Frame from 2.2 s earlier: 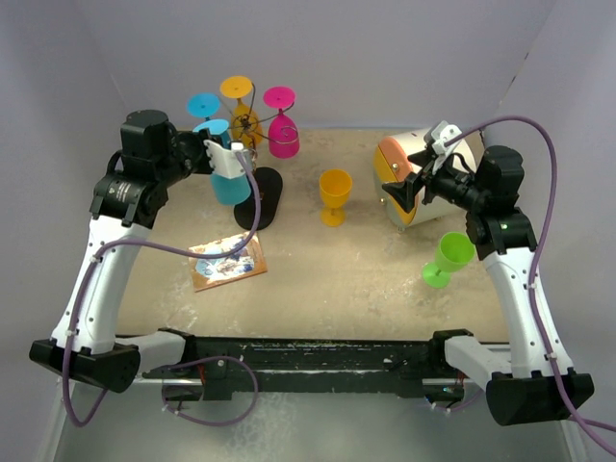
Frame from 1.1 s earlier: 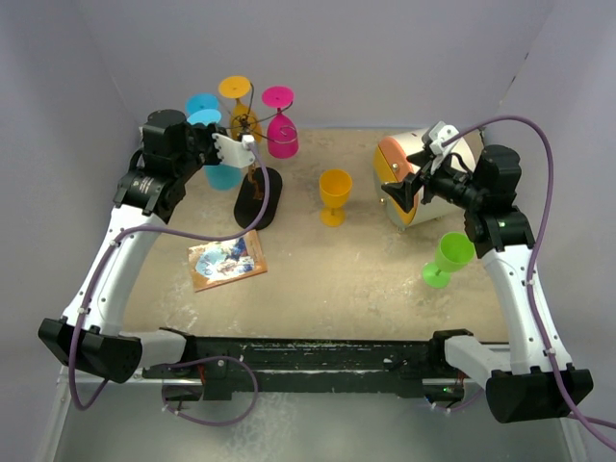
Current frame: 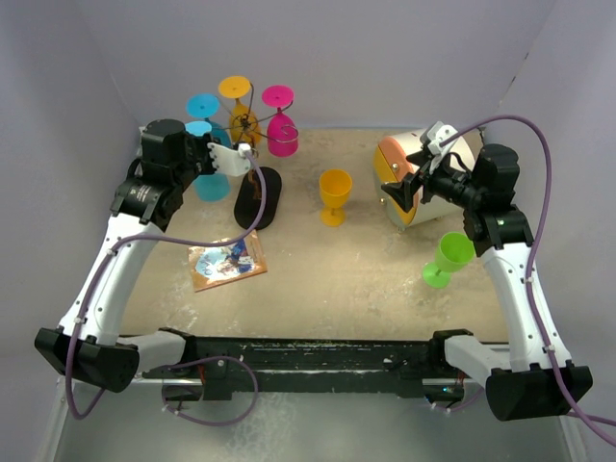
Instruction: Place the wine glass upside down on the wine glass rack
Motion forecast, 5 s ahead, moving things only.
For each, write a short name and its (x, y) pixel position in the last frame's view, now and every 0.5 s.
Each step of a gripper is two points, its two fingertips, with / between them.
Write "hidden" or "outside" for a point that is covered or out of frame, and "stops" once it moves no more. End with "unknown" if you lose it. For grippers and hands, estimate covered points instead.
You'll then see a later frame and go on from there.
yellow wine glass: (335, 196) (335, 196) (335, 196) (335, 196) (335, 196) (335, 196) (335, 196) (335, 196) (335, 196) (336, 199) (348, 184)
robot's left gripper: (194, 137)/(194, 137) (197, 142)/(197, 142) (202, 143)/(202, 144) (204, 147)/(205, 152) (200, 145)/(204, 163) (193, 144)/(207, 182) (170, 156)/(205, 191) (153, 162)/(194, 191) (147, 162)/(189, 190) (145, 162)/(188, 189) (141, 161)/(185, 186)
robot's right gripper: (383, 184)/(406, 157) (382, 185)/(405, 158) (383, 185)/(406, 157) (382, 185)/(405, 158) (381, 185)/(404, 159) (381, 188)/(404, 160) (379, 173)/(401, 146) (347, 168)/(367, 147) (344, 178)/(354, 169) (345, 182)/(346, 181) (359, 161)/(359, 161)

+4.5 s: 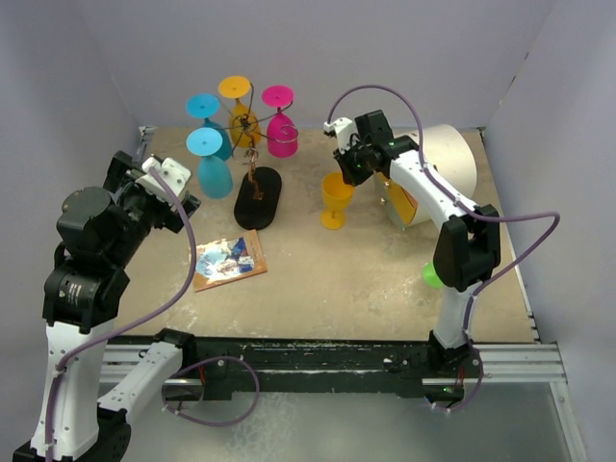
yellow wine glass: (336, 199) (345, 188) (370, 155) (355, 148) (340, 141) (334, 142) (331, 142) (329, 146) (317, 152) (282, 172) (243, 202)
robot's left gripper: (145, 162)/(188, 189) (141, 161)/(185, 186) (162, 156)/(204, 183) (202, 139)/(235, 164) (243, 137)/(266, 150) (271, 142)/(288, 149) (282, 146)/(290, 149) (287, 146)/(287, 146) (270, 144)/(270, 144) (235, 150)/(235, 150) (204, 177)/(204, 177)
robot's right gripper: (345, 181)/(346, 180) (356, 165)/(356, 164) (394, 135)/(395, 135) (377, 128)/(377, 128) (367, 120)/(368, 120) (360, 121)/(361, 121) (358, 122)/(358, 122) (356, 126)/(356, 125) (350, 157)/(367, 128) (381, 164)/(405, 128) (370, 185)/(392, 159)

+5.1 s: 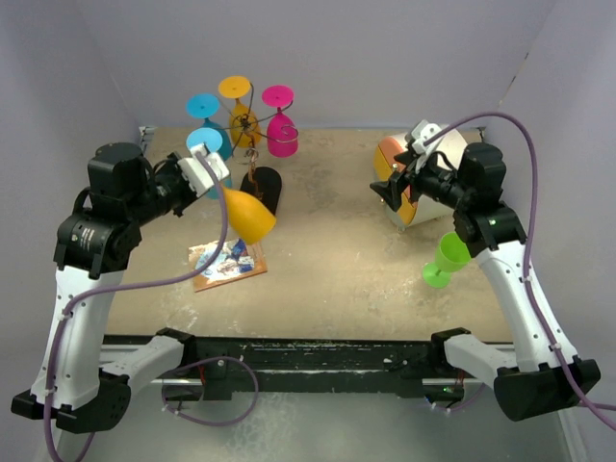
yellow wine glass: (239, 206) (247, 200) (268, 179) (271, 164) (263, 163) (256, 167) (246, 175) (248, 180) (252, 188) (256, 188) (260, 184)
robot's left gripper: (205, 175)/(205, 175) (215, 170)/(215, 170) (261, 151)/(261, 151) (258, 135)/(258, 135) (251, 136)/(251, 136) (243, 141)/(243, 141) (233, 147)/(233, 147) (236, 153)/(236, 153) (241, 161)/(241, 161) (244, 162)/(244, 162) (248, 160)/(248, 161)

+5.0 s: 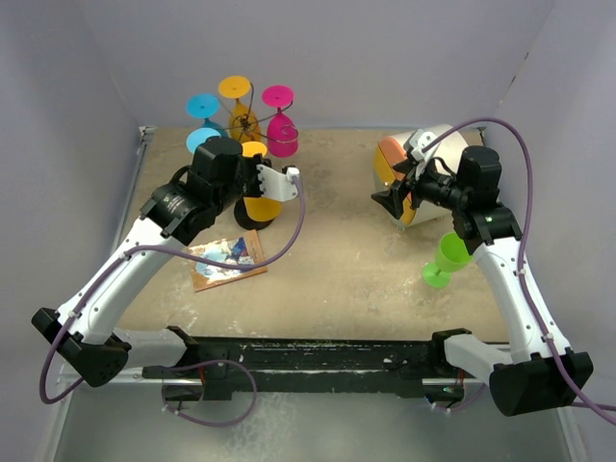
green wine glass: (449, 259) (449, 259) (449, 259) (449, 259) (449, 259) (449, 259) (449, 259) (443, 254) (422, 237) (388, 188) (367, 160)
robot's left gripper: (248, 160)/(249, 162) (249, 153)/(251, 163) (254, 155)/(258, 172) (250, 150)/(263, 188) (234, 140)/(262, 179) (225, 154)/(255, 189) (220, 161)/(250, 196) (220, 159)/(251, 194) (210, 154)/(244, 185) (227, 132)/(259, 165) (274, 135)/(298, 155)
robot's right gripper: (372, 194)/(393, 167) (372, 194)/(393, 167) (372, 194)/(393, 167) (378, 195)/(400, 169) (419, 199)/(451, 179) (452, 218)/(486, 211) (461, 239)/(482, 232) (465, 242)/(466, 242) (447, 219)/(447, 218) (405, 168)/(405, 167) (396, 142)/(396, 142)

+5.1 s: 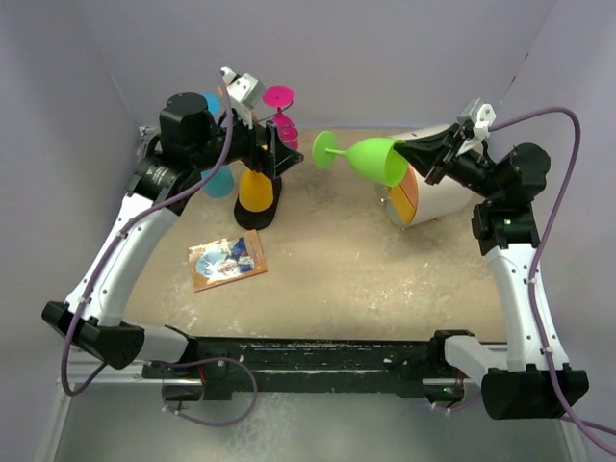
green wine glass: (365, 158) (365, 157) (365, 157) (359, 155) (334, 144) (315, 127) (324, 124) (319, 130) (311, 136) (305, 144) (297, 143)
robot's left gripper: (280, 137)/(303, 155) (309, 149)/(322, 155) (319, 145)/(323, 147) (317, 142)/(317, 142) (285, 124)/(285, 124) (273, 102)/(273, 102) (295, 94)/(295, 94) (302, 104)/(302, 104) (296, 110)/(296, 110) (291, 120)/(291, 120) (282, 118)/(282, 118)
robot's right gripper: (395, 143)/(396, 143) (397, 143)/(397, 142) (397, 143)/(397, 142) (392, 149)/(399, 139) (389, 159)/(409, 133) (424, 128)/(454, 120) (429, 126)/(460, 120) (427, 127)/(458, 121) (424, 130)/(453, 122) stops

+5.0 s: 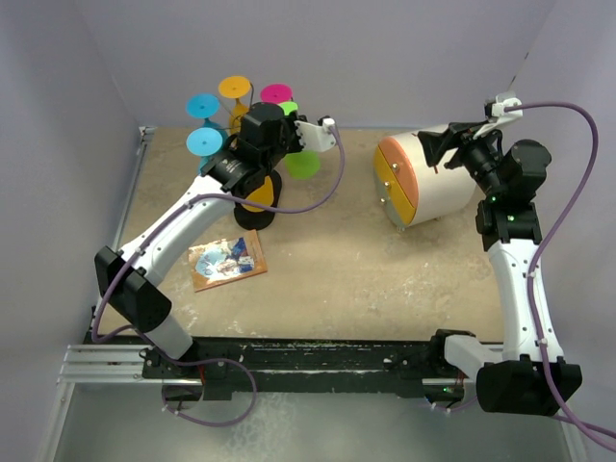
green wine glass: (297, 142) (292, 145) (285, 154) (288, 158) (297, 164) (299, 161) (294, 158) stops
robot's left gripper: (282, 118)/(282, 118) (277, 121)/(277, 121) (275, 128)/(275, 128) (278, 131)/(278, 131) (288, 138)/(288, 138) (292, 135)/(292, 135) (287, 131)/(288, 134) (288, 128)/(289, 137) (290, 127)/(293, 139) (290, 131)/(294, 148) (273, 122)/(290, 160)

